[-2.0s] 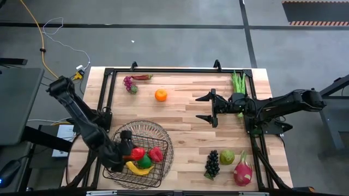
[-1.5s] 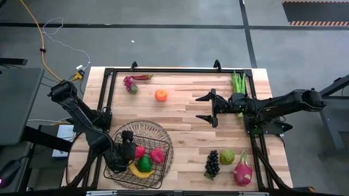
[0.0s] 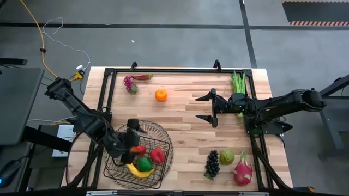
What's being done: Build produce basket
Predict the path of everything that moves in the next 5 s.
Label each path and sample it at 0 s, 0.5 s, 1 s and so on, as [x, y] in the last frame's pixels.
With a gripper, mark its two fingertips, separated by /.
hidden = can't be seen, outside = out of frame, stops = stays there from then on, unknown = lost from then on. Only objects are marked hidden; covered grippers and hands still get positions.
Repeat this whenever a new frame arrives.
robot's left gripper: [148, 134]/[145, 151] [159, 113]/[160, 130] [155, 99]/[157, 115] stops
robot's right gripper: [195, 115]/[195, 100] [195, 115]/[195, 100] [195, 116]/[195, 101] [199, 102]/[207, 92] [218, 111]/[227, 102] [218, 107]/[229, 101] [218, 108]/[229, 103] [216, 110]/[227, 104] [215, 108]/[223, 102] [183, 111]/[186, 101] [181, 113]/[183, 101]

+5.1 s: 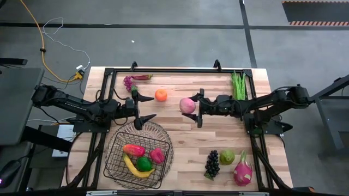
pink peach: [187, 106] [187, 106] [173, 128] [159, 151] [156, 155] [156, 153] [156, 154] [158, 156] stops
robot's right gripper: [182, 113]/[183, 101] [181, 114]/[183, 102] [163, 139]/[159, 127] [156, 163]/[149, 151] [156, 163]/[148, 151] [157, 164]/[149, 151] [157, 164]/[148, 149] [159, 153]/[152, 138] [177, 127]/[174, 111] [189, 112]/[190, 97] [189, 113]/[190, 98]

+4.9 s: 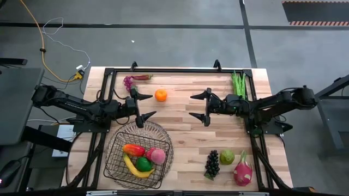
orange: [161, 95] [161, 95] [161, 95] [161, 95] [162, 95] [157, 98] [146, 105] [140, 118] [137, 131] [138, 140] [139, 149]
robot's left gripper: [153, 96]/[157, 111] [152, 89]/[161, 99] [155, 88]/[165, 95] [157, 90]/[167, 96] [161, 92]/[169, 99] [159, 89]/[167, 96] [150, 99]/[151, 113] [146, 101]/[146, 115] [145, 133]/[134, 144] [146, 151]/[138, 163] [147, 152]/[138, 165]

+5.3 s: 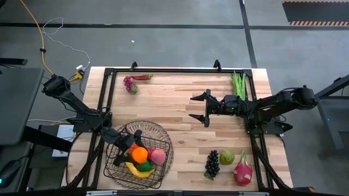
orange: [140, 155] [142, 151] [143, 148] stops
robot's left gripper: [146, 153]/[139, 165] [148, 151]/[138, 165] [142, 154]/[127, 168] [145, 104]/[148, 122] [155, 98]/[156, 113] stops
robot's right gripper: [188, 114]/[190, 100] [188, 114]/[190, 100] [188, 114]/[190, 100] [188, 114]/[190, 99] [188, 112]/[190, 97] [192, 95]/[201, 85] [218, 90]/[231, 88] [229, 91]/[241, 88] [232, 92]/[243, 90] [231, 91]/[242, 90] [235, 91]/[240, 91]

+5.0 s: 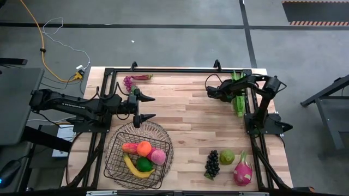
green leafy vegetable: [239, 94] [231, 89] [206, 83] [176, 92] [169, 99] [167, 102] [167, 103] [168, 103] [161, 103] [149, 103] [144, 118]
robot's left gripper: [155, 100]/[156, 115] [155, 99]/[156, 114] [155, 100]/[156, 114] [158, 99]/[158, 113] [171, 106]/[169, 121] [180, 111]/[178, 126] [180, 112]/[179, 123] [180, 114]/[179, 119] [172, 110]/[172, 115] [157, 113]/[157, 119] [140, 134]/[139, 139]
robot's right gripper: [235, 91]/[240, 91] [230, 84]/[231, 84] [206, 82]/[206, 82] [175, 95]/[175, 95] [168, 103]/[168, 102] [169, 107]/[169, 106] [169, 107]/[169, 106] [168, 108]/[168, 106] [173, 113]/[173, 101] [182, 106]/[185, 95] [192, 99]/[196, 88]

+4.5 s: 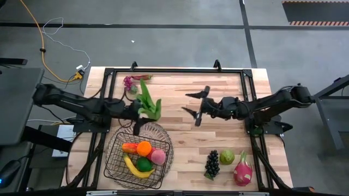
green leafy vegetable: [149, 103] [144, 118] [143, 146] [145, 160] [145, 164] [145, 168] [145, 169] [144, 170] [143, 167] stops
robot's left gripper: [157, 113]/[157, 119] [140, 134]/[139, 139] [126, 159]/[126, 164] [126, 162]/[125, 167] [127, 162]/[124, 168] [129, 165]/[126, 172] [129, 166]/[127, 172] [131, 165]/[129, 171] [131, 163]/[129, 173] [130, 163]/[127, 178] [131, 162]/[128, 177]
robot's right gripper: [182, 106]/[185, 95] [192, 99]/[196, 88] stops

